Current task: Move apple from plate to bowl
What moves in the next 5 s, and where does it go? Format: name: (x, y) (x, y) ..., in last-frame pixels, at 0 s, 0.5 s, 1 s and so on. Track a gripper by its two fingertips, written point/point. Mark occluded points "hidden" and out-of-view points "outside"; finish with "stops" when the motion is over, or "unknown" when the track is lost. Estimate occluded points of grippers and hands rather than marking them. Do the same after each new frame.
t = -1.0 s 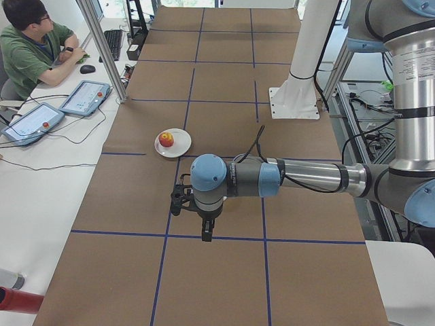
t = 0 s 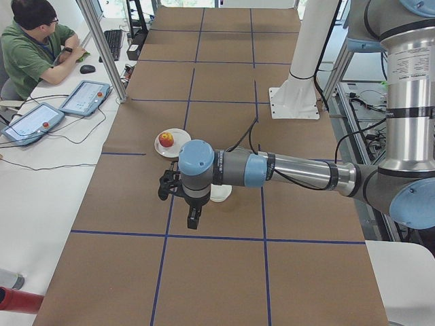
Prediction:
red and yellow apple: (166, 139) (166, 139) (166, 139) (166, 139) (166, 139) (166, 139) (164, 137) (161, 135) (165, 138) (183, 153) (201, 167)
black robot gripper: (192, 228)/(194, 217) (178, 193)/(181, 184) (165, 159)/(167, 151) (159, 143)/(162, 135) (161, 143)/(164, 136) (163, 143)/(165, 136) (162, 142)/(164, 135) (160, 140)/(162, 133) (165, 144)/(167, 137) (185, 160)/(186, 152) (204, 176)/(205, 166)

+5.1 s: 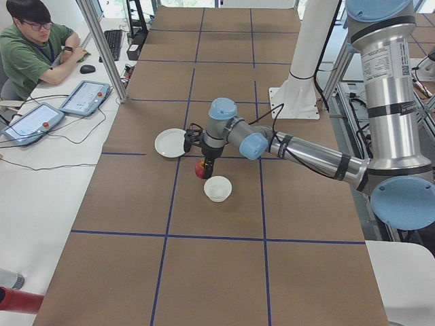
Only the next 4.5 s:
red and yellow apple: (203, 169) (210, 178) (215, 184) (217, 185) (215, 188) stops
black robot gripper: (207, 178)/(208, 168) (214, 187)/(215, 177) (219, 193)/(220, 183) (221, 194)/(222, 184) (221, 195)/(221, 184) (215, 203)/(216, 192) (199, 228)/(201, 216) (195, 236)/(197, 224) stops

